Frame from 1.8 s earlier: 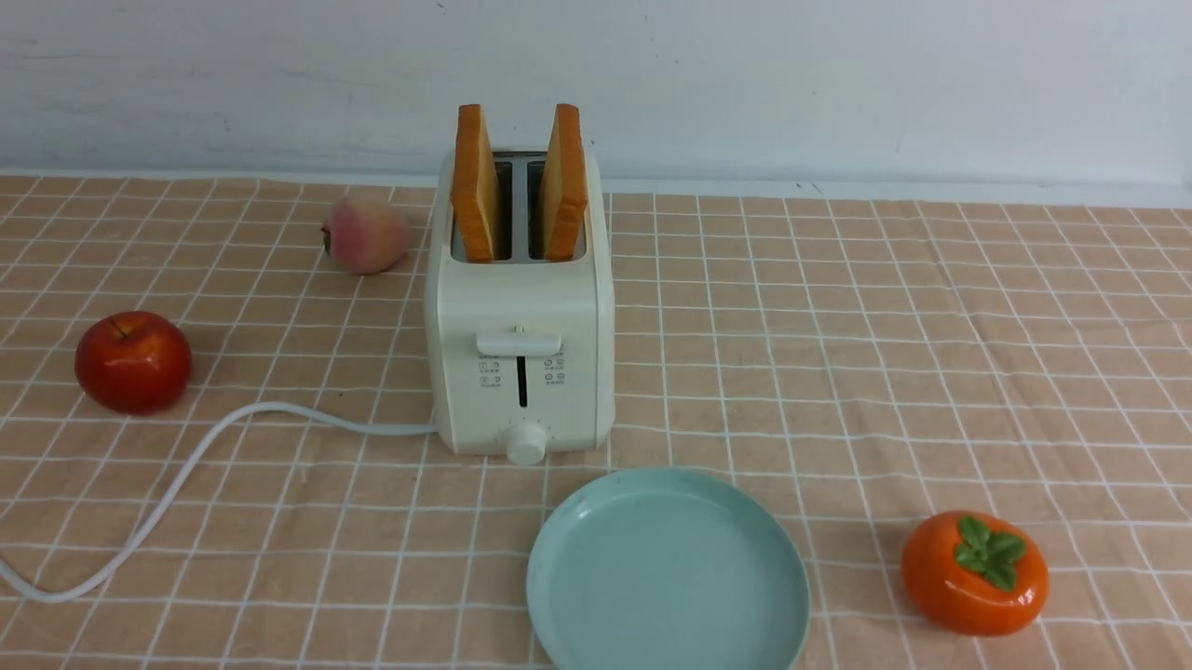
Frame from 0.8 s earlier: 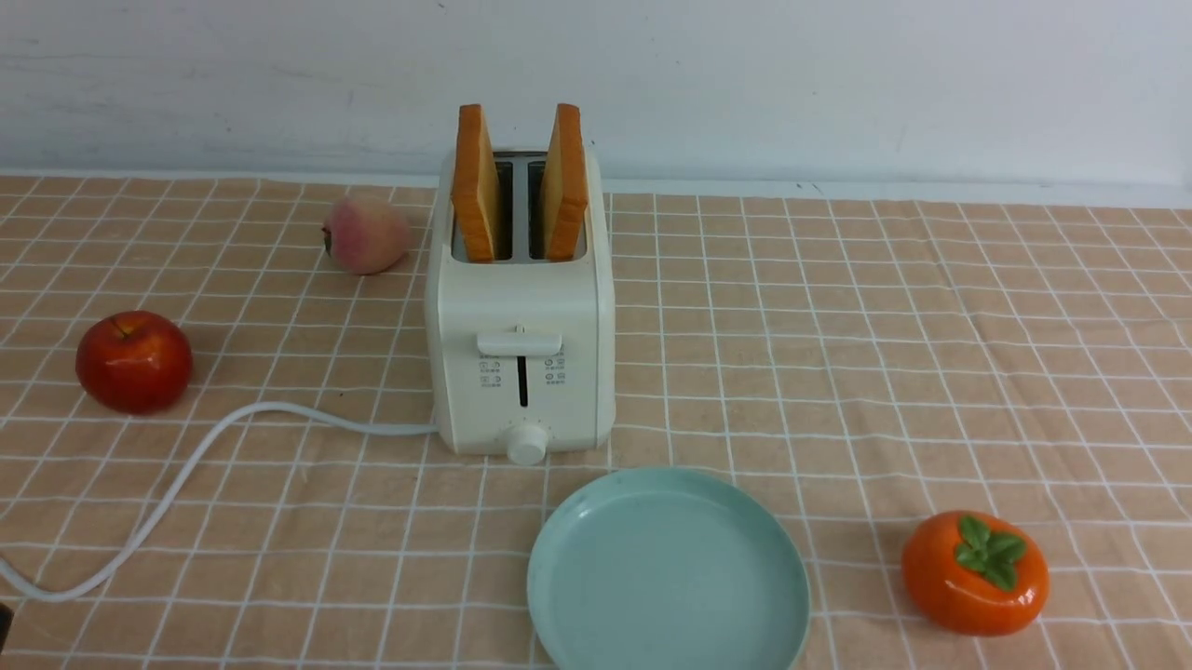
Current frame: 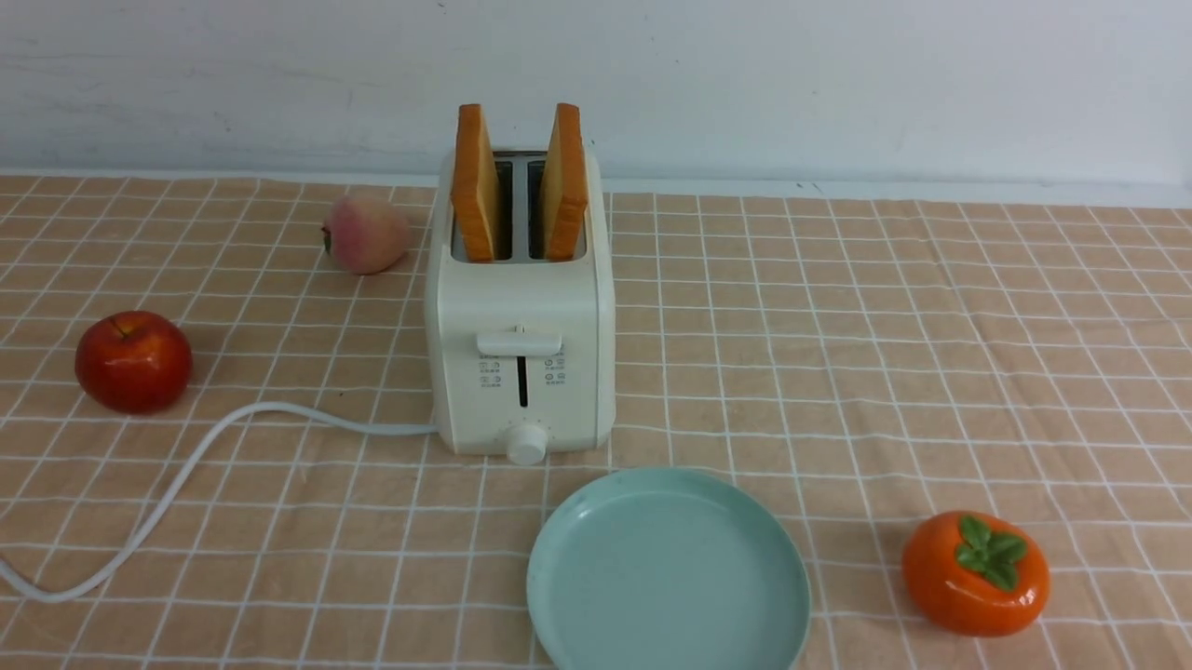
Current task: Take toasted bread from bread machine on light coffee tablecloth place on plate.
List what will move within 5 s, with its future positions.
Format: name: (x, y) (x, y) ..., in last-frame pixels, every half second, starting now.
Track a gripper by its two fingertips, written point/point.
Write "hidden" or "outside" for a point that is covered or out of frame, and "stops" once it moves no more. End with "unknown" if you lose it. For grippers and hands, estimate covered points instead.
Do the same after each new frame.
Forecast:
toasted bread slice: (564, 190) (564, 190) (564, 190) (564, 190) (564, 190) (564, 190) (625, 130) (726, 30) (760, 203) (658, 532) (672, 562)
robot's left gripper: outside outside outside/(1, 230) (79, 511)/(130, 492) (148, 654)/(197, 639) (155, 667)/(205, 653) outside outside outside stops
robot's right gripper: outside outside outside outside (790, 281)/(827, 292) (541, 132)/(609, 139) (538, 185)/(594, 186) outside (932, 139)/(948, 138) (688, 478)/(698, 480) (683, 479)/(722, 477)

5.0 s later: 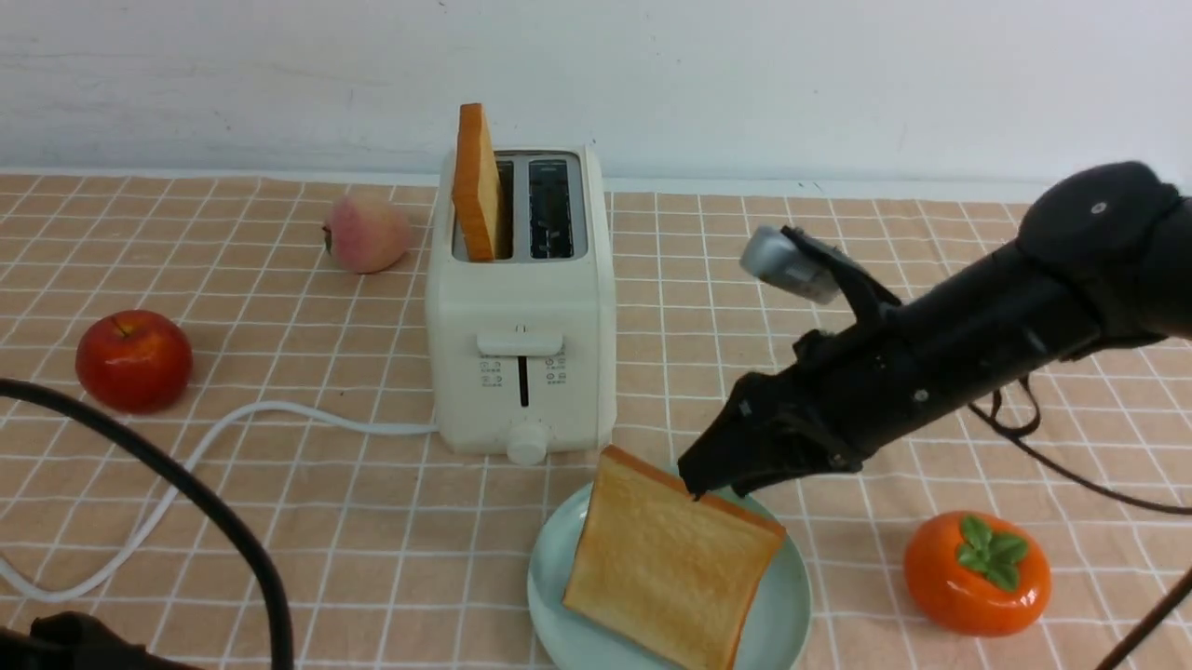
toasted bread slice: (477, 190) (477, 190) (477, 190) (477, 191) (467, 174) (461, 145) (614, 387) (672, 509) (650, 547) (637, 564) (637, 564)
robot's left gripper: outside (224, 388)/(286, 371) (320, 114)/(416, 87) (412, 161)/(495, 143) (456, 199)/(500, 194) (367, 14)/(384, 12) (591, 392)/(602, 386) (656, 508)/(669, 503) (565, 573)/(650, 570) (297, 471)/(386, 480) (158, 533)/(158, 533)
robot's right gripper: (683, 479)/(722, 477) (759, 280)/(810, 266) (866, 229)/(913, 222) (1005, 300)/(1070, 293) (1002, 335)/(1067, 328) (1020, 340)/(1086, 330) (1023, 346)/(1089, 336) (1023, 347)/(1089, 337) (1024, 348)/(1090, 338) (1034, 346)/(1102, 336) (1166, 322)/(1166, 322)

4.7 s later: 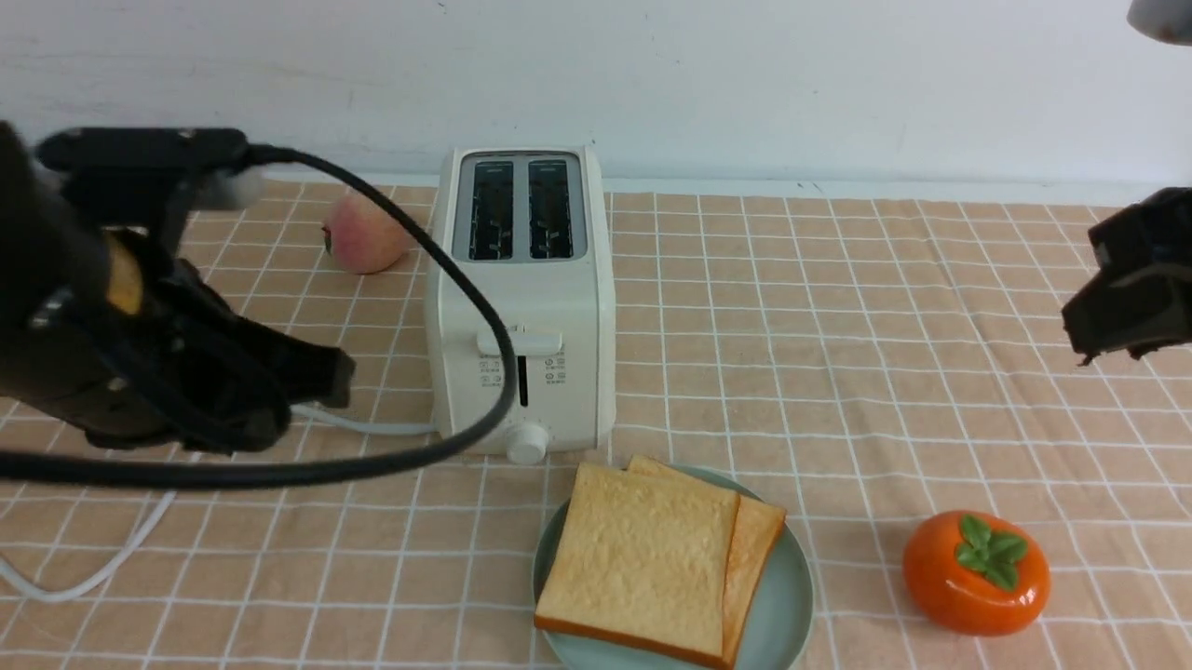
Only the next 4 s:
robot's left gripper: (231, 421)/(268, 421) outside outside outside outside outside outside stops
robot's right gripper: (1069, 328)/(1115, 324) outside outside outside outside outside outside outside outside

